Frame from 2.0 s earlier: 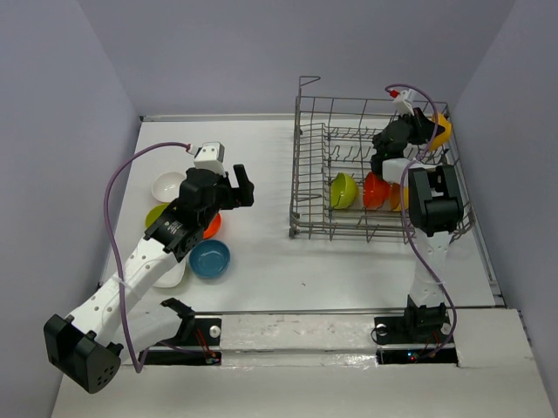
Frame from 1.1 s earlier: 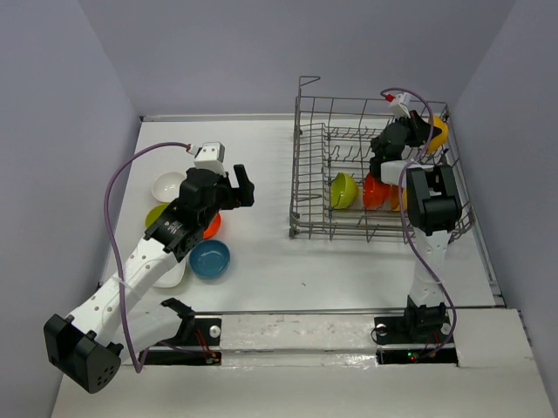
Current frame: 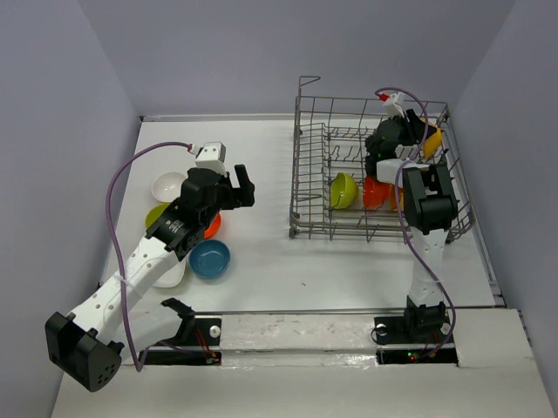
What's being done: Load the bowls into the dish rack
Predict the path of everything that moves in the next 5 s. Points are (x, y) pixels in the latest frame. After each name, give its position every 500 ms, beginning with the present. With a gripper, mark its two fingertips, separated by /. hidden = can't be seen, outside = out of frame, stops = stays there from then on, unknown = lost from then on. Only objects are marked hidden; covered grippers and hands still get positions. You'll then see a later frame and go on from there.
robot's left gripper: (223, 186)/(252, 185) (223, 186)/(252, 185) (223, 186)/(252, 185) (214, 184)/(244, 182) (187, 207)/(214, 194) (187, 233)/(212, 217) (200, 251)/(221, 235) (203, 260)/(224, 243) (213, 247)/(233, 235) (221, 245)/(233, 239) (228, 243)/(228, 243)
robot's right gripper: (428, 127)/(435, 126) (422, 132)/(433, 130) (416, 134)/(431, 132) (428, 101)/(450, 104) (419, 80)/(447, 92) (386, 98)/(411, 108) (383, 99)/(408, 107) stops

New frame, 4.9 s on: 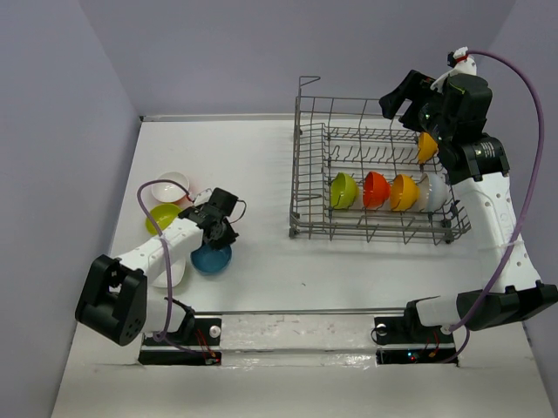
blue bowl: (211, 255) (215, 244) (224, 239) (233, 237) (236, 236) (236, 236) (236, 236) (235, 235) (238, 210) (238, 138) (245, 131)
robot's left gripper: (228, 243)/(228, 243) (234, 235)/(234, 235) (254, 229)/(254, 229) (239, 233)/(257, 228) (222, 238)/(240, 231) (216, 252)/(232, 244) (212, 249)/(224, 242) (217, 243)/(217, 243) (219, 215)/(219, 215) (219, 144)/(219, 144) (226, 136)/(226, 136)
robot's right gripper: (381, 99)/(405, 108) (381, 99)/(405, 108) (381, 100)/(406, 108) (381, 100)/(406, 108) (382, 101)/(407, 109) (382, 101)/(407, 109) (382, 101)/(407, 109) (382, 101)/(407, 109) (367, 97)/(391, 103) (287, 101)/(311, 100) (271, 118)/(295, 115)

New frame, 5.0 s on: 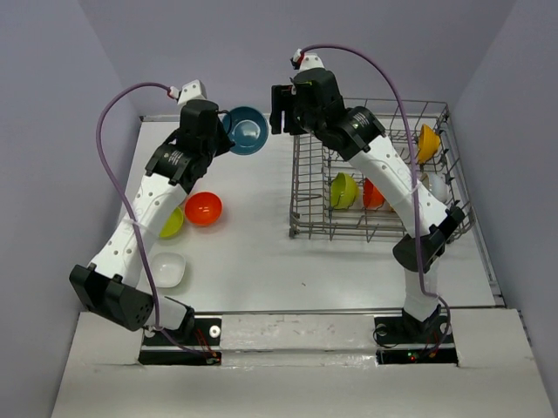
blue bowl: (244, 131) (254, 129) (258, 129) (259, 130) (260, 130) (275, 122) (324, 121) (372, 122) (411, 124) (415, 127) (417, 128)
robot's left gripper: (225, 137)/(225, 137) (238, 139)/(238, 139) (238, 134)/(238, 134) (239, 134)/(239, 134) (239, 134)/(239, 134) (223, 132)/(250, 124) (194, 156)/(225, 150) (207, 178)/(236, 175) (211, 181)/(239, 180) (216, 187)/(244, 186) (217, 188)/(245, 187)
robot's right gripper: (272, 118)/(295, 116) (271, 117)/(293, 115) (277, 117)/(290, 116) (275, 119)/(285, 118) (281, 122)/(282, 122) (297, 114)/(298, 114) (426, 105)/(426, 105) (432, 105)/(432, 105) (426, 115)/(426, 115) (433, 117)/(433, 117) (430, 121)/(431, 121)

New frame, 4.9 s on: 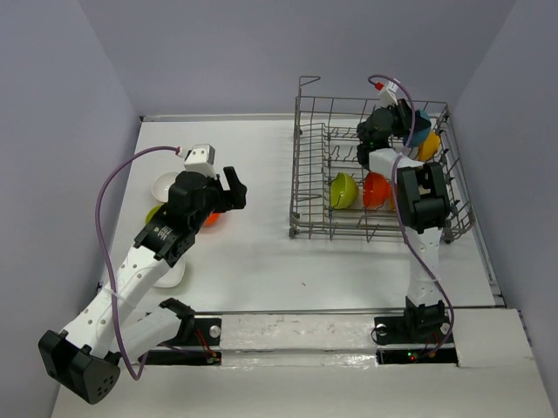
blue bowl: (417, 128) (417, 127) (416, 129) (415, 129) (414, 129) (414, 130) (413, 130) (412, 130) (409, 132) (407, 133) (402, 138)
robot's right gripper: (431, 121)/(431, 121) (431, 120)/(431, 120) (429, 120)/(429, 120) (428, 120)/(428, 120) (427, 121)/(427, 121) (424, 122)/(425, 121) (421, 123)/(425, 121) (416, 125)/(423, 122) (409, 128)/(417, 125) (405, 133)/(415, 130) (401, 136)/(412, 132)

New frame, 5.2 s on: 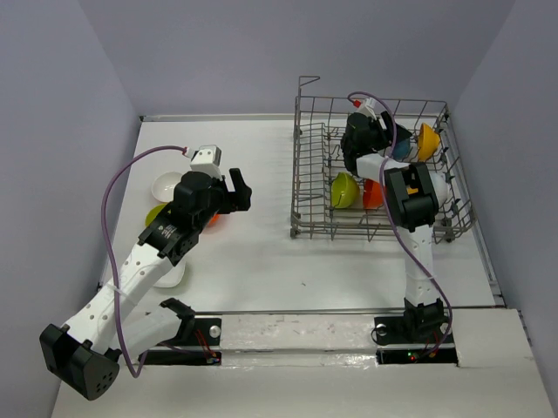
robot's left gripper: (222, 190)/(250, 189) (222, 192)/(250, 191) (222, 192)/(250, 191) (222, 192)/(250, 191) (222, 192)/(250, 191) (222, 192)/(250, 191) (222, 193)/(250, 193) (221, 194)/(249, 193) (208, 193)/(236, 189) (165, 208)/(192, 195) (172, 230)/(198, 218)
robot's right gripper: (400, 138)/(412, 133) (400, 138)/(412, 133) (401, 133)/(415, 128) (400, 131)/(415, 126) (399, 126)/(415, 121) (397, 127)/(413, 122) (392, 131)/(409, 126) (385, 127)/(405, 123) (393, 84)/(422, 87) (382, 104)/(410, 111) (361, 122)/(386, 127)

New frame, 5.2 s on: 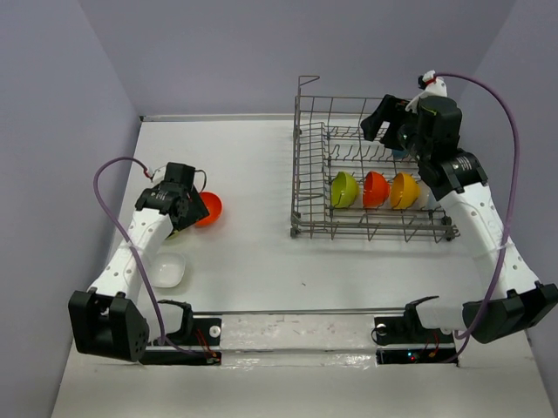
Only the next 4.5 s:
robot's left gripper: (174, 230)/(198, 218) (147, 230)/(168, 213) (143, 207)/(162, 191) (142, 197)/(161, 182) (147, 197)/(166, 184) (159, 195)/(179, 185) (180, 208)/(200, 197) (190, 213)/(209, 203) (188, 214)/(207, 204) (189, 219)/(208, 209)

